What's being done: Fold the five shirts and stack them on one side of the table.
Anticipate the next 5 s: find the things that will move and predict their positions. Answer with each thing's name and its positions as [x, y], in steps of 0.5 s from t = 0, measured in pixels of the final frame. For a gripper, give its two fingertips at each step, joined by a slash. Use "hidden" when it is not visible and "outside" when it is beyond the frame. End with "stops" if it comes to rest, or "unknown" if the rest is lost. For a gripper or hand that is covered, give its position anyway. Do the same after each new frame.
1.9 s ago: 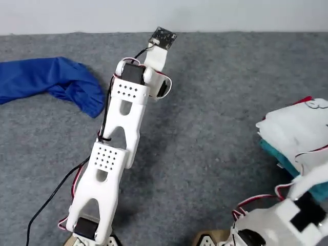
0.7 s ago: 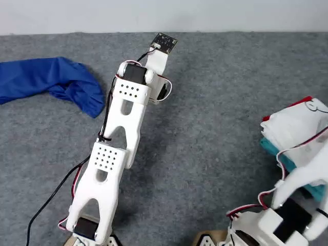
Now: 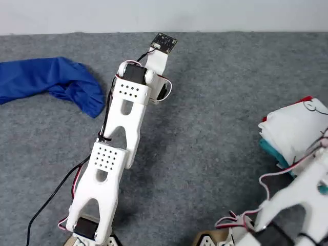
blue shirt: [51, 82] [51, 82] [51, 82] [51, 82] [52, 83] [53, 84] [53, 84] [55, 85] [58, 86] stops
left gripper: [145, 92]/[155, 96] [139, 86]/[151, 89] [97, 90]/[109, 91] [55, 95]/[67, 92] [46, 91]/[57, 88] [70, 81]/[77, 81] [70, 82]/[75, 81] [84, 86]/[88, 86] [132, 92]/[138, 94] [141, 96]/[148, 99] [116, 97]/[122, 99]

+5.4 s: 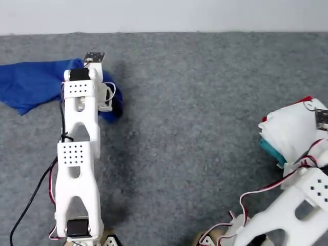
blue shirt: [58, 86] [93, 92] [128, 98] [209, 131] [216, 142] [205, 148] [194, 154] [192, 155] stops
left gripper: [95, 98]/[101, 99] [141, 98]/[146, 100] [187, 98]/[191, 100] [214, 117]/[219, 119] [213, 114]/[228, 118] [206, 106]/[232, 111] [199, 98]/[237, 105] [170, 98]/[213, 106] [136, 100]/[182, 110] [102, 103]/[152, 114] [97, 100]/[141, 107]
right gripper: [294, 166]/[306, 167] [294, 166]/[306, 167] [294, 167]/[306, 168] [294, 167]/[306, 168] [293, 167]/[305, 168] [291, 167]/[304, 169] [289, 168]/[303, 169] [254, 163]/[267, 160] [211, 156]/[223, 149] [168, 150]/[179, 138] [174, 146]/[182, 139]

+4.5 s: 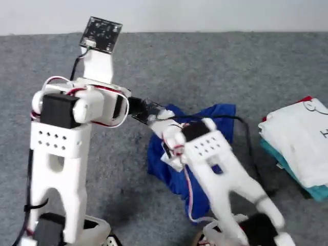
blue shirt: [192, 155] [191, 154] [188, 151] [177, 134] [190, 143] [195, 150] [178, 150] [183, 144] [181, 142] [187, 135] [216, 131]
left gripper: [102, 103]/[152, 114] [97, 100]/[141, 107] [87, 98]/[127, 100] [57, 100]/[94, 94] [57, 100]/[94, 94] [57, 100]/[94, 94] [58, 101]/[94, 95] [59, 103]/[96, 97] stops
right gripper: [168, 150]/[179, 138] [174, 146]/[182, 139] [177, 138]/[181, 134] [167, 116]/[171, 112] [186, 114]/[190, 110] [191, 116]/[195, 112] [156, 124]/[160, 120] [175, 98]/[179, 94] [171, 92]/[175, 89] [203, 71]/[208, 68] [268, 84]/[276, 83]

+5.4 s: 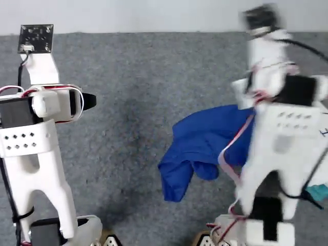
blue shirt: [217, 141] [217, 142] [217, 142] [211, 141] [181, 131] [186, 121] [199, 121] [201, 126] [199, 132] [160, 117] [199, 131]
left gripper: [60, 104]/[96, 100] [60, 105]/[96, 101] [60, 106]/[96, 102] [60, 106]/[96, 103] [60, 106]/[96, 103] [80, 109]/[115, 109] [118, 117]/[144, 121] [145, 121]/[159, 125] [158, 121]/[162, 123] [117, 94]/[121, 95] [167, 108]/[172, 110]
right gripper: [243, 100]/[263, 95] [216, 129]/[232, 123] [189, 158]/[200, 150] [163, 171]/[170, 163] [142, 121]/[146, 115] [179, 76]/[183, 72] [213, 69]/[217, 65] [213, 81]/[220, 74] [209, 97]/[219, 78] [209, 119]/[225, 108] [212, 135]/[228, 127]

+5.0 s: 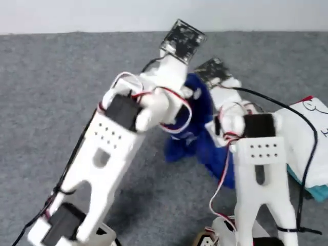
blue shirt: [199, 131] [194, 136] [191, 139] stops
left gripper: [167, 108]/[172, 110] [150, 124]/[159, 129] [140, 134]/[151, 142] [139, 143]/[149, 151] [138, 147]/[148, 155] stops
right gripper: [212, 135]/[228, 127] [214, 151]/[229, 143] [222, 164]/[235, 158] [227, 172]/[234, 169] [228, 173]/[232, 171] stops

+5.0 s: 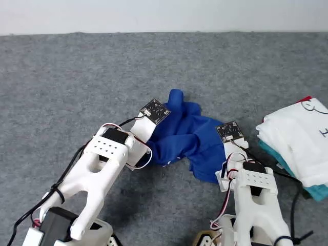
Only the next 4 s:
blue shirt: [190, 140] [189, 141] [189, 141] [189, 141] [183, 137] [175, 133] [170, 135] [168, 143] [165, 150]
left gripper: [139, 150]/[146, 156] [139, 151]/[145, 156] [140, 152]/[144, 156] [140, 153]/[143, 156] [126, 138]/[130, 140] [117, 131]/[121, 133] [116, 129]/[120, 131] [121, 128]/[125, 129] [125, 126]/[129, 128]
right gripper: [228, 173]/[232, 171] [228, 173]/[232, 171] [228, 173]/[232, 171] [228, 173]/[232, 171] [226, 166]/[230, 165] [233, 146]/[237, 144] [230, 141]/[234, 138] [218, 153]/[222, 150] [205, 165]/[209, 162]

